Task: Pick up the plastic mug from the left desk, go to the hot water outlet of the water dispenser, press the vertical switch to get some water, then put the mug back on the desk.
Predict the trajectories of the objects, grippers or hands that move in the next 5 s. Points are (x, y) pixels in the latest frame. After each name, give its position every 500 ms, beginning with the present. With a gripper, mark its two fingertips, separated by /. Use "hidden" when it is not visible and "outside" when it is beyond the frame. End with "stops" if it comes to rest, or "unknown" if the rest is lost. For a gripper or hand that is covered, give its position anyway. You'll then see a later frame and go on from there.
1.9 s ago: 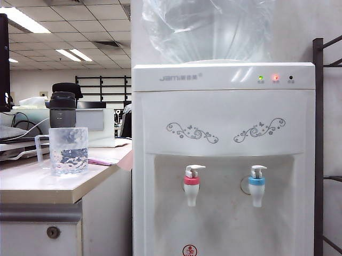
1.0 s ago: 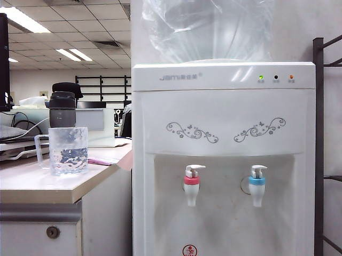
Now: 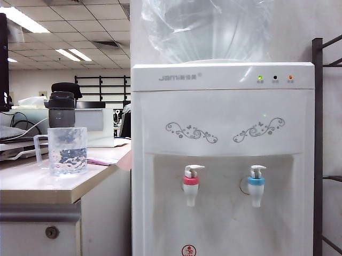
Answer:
clear plastic mug: (65, 151) (65, 151) (67, 151) (63, 151) (60, 150) (60, 150) (61, 150) (59, 149) (45, 152) (65, 160) (129, 185)
robot's left gripper: outside/(14, 34) outside/(29, 122) (7, 148)/(47, 148) (10, 153)/(48, 153) (33, 149)/(35, 149) (34, 150)/(36, 150) (34, 150)/(36, 150) (34, 149)/(36, 149) (13, 154)/(15, 154) (11, 151)/(13, 151) (97, 162)/(99, 162)
robot's right gripper: outside outside/(292, 8) (253, 15)/(282, 24) (253, 18)/(282, 28) (253, 20)/(282, 29) (253, 20)/(282, 29) (253, 20)/(282, 29) stops

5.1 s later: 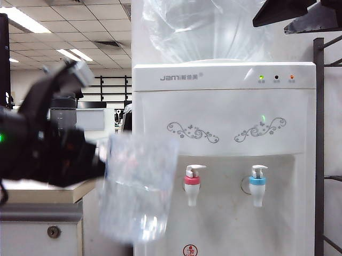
clear plastic mug: (137, 188) (150, 207) (175, 210) (183, 225) (185, 231) (185, 233) (187, 226) (197, 197) (200, 195) (199, 211) (197, 227)
robot's left gripper: (107, 168)/(110, 168) (121, 184)/(123, 185) (147, 179)/(149, 180) (150, 209)/(152, 210) (152, 215)/(154, 216) (153, 214)/(155, 215) (153, 212)/(155, 213) (166, 175)/(168, 175) (168, 176)/(171, 176) (166, 192)/(168, 193) (163, 211)/(165, 211)

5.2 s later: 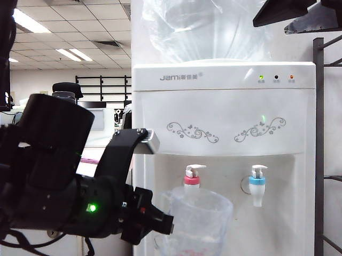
clear plastic mug: (196, 235) (199, 239) (199, 249) (204, 249) (206, 248) (205, 246) (203, 242) (198, 238) (193, 237) (193, 237) (193, 240)
robot's left gripper: (162, 216)/(164, 217) (167, 219)/(169, 219) (164, 233)/(167, 234) (171, 230)/(174, 231) (172, 231)/(174, 232) (172, 231)/(174, 232) (167, 230)/(170, 230) (161, 227)/(163, 227) (156, 228)/(159, 229) stops

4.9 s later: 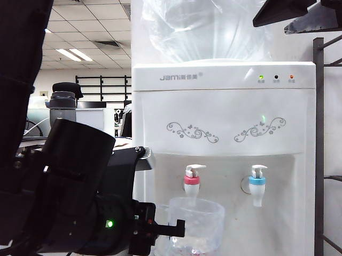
clear plastic mug: (193, 237) (192, 248) (189, 254) (189, 254) (190, 255) (194, 252) (198, 245) (197, 241) (190, 245) (188, 248) (197, 240)
robot's left gripper: (156, 230)/(159, 230) (152, 250)/(155, 251) (150, 253)/(153, 254) (150, 253)/(153, 254) (150, 253)/(153, 254) (153, 252)/(155, 253) (166, 233)/(169, 234) (164, 230)/(166, 231) (155, 243)/(157, 243) (151, 249)/(153, 249) (162, 235)/(164, 236)

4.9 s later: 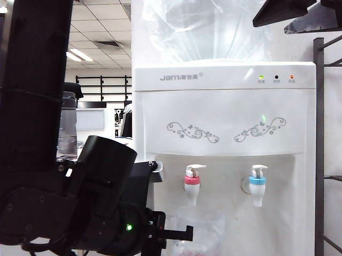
clear plastic mug: (197, 240) (199, 240) (202, 232) (203, 227) stops
robot's left gripper: (161, 236)/(163, 237) (164, 232)/(167, 233) (170, 219)/(172, 219) (174, 218)/(176, 218) stops
robot's right gripper: (254, 23)/(282, 32) (254, 23)/(282, 32) (254, 23)/(282, 32) (254, 23)/(282, 32) (254, 23)/(282, 32) (257, 36)/(267, 41) (243, 106)/(243, 106) (207, 138)/(207, 138) (203, 144)/(203, 144) (200, 157)/(200, 157) (198, 166)/(198, 166)

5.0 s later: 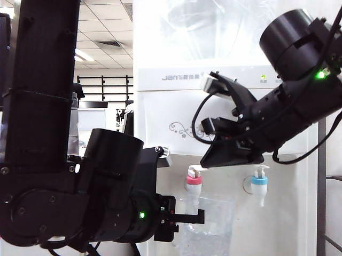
robot's right gripper: (198, 166)/(198, 166) (198, 168)/(198, 168) (200, 172)/(200, 172) (203, 179)/(203, 179) (203, 180)/(203, 180) (203, 179)/(203, 179) (203, 179)/(203, 179) (203, 179)/(203, 179) (203, 179)/(203, 179) (196, 165)/(196, 165) (197, 124)/(197, 124)

